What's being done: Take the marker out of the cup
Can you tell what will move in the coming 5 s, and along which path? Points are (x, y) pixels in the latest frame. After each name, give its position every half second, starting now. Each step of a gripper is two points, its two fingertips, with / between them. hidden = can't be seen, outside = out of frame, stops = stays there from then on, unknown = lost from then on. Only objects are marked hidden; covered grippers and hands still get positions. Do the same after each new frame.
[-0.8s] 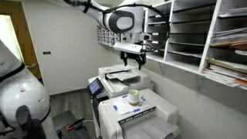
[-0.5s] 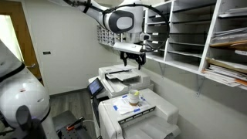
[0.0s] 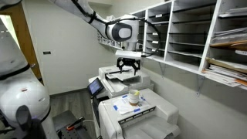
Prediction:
gripper: (135, 74)/(122, 73) (137, 83)/(126, 84) (141, 84)/(130, 86) (145, 86)/(134, 87) (137, 86)/(127, 88) (136, 88)/(129, 92) (135, 90)/(130, 93) (136, 90)/(132, 93) (136, 92)/(134, 94) (135, 94)/(134, 95) (135, 94)/(135, 95)

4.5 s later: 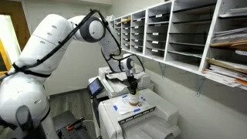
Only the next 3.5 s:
yellow marker: (135, 97) (135, 94) (135, 92) (133, 88) (126, 86) (120, 89) (121, 97) (125, 105)
gripper: (135, 94)/(134, 95) (135, 94)/(135, 95) (137, 90)/(136, 91) (135, 86)/(134, 87) (127, 84)/(126, 84) (119, 87)/(117, 88) (122, 95)/(120, 95) (127, 95)/(122, 97)

